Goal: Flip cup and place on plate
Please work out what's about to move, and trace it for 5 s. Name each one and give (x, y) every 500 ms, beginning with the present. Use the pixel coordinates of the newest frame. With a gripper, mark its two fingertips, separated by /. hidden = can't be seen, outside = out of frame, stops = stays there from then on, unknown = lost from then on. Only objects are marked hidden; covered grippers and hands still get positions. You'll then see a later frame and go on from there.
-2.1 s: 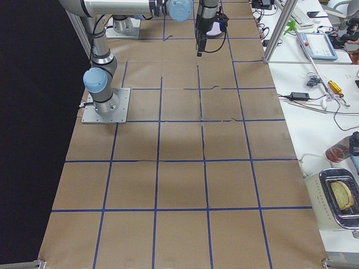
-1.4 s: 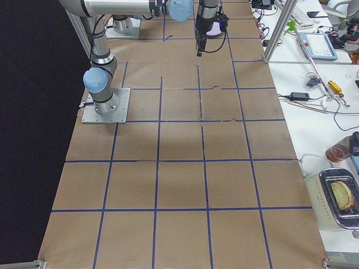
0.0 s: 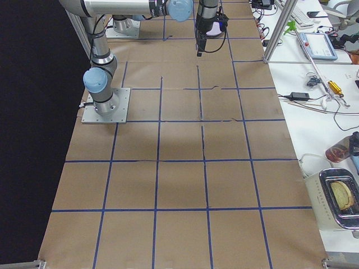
right gripper: outside outside outside (218, 8)/(211, 8) (218, 15)/(211, 15) (218, 26)/(210, 26) outside outside outside outside outside

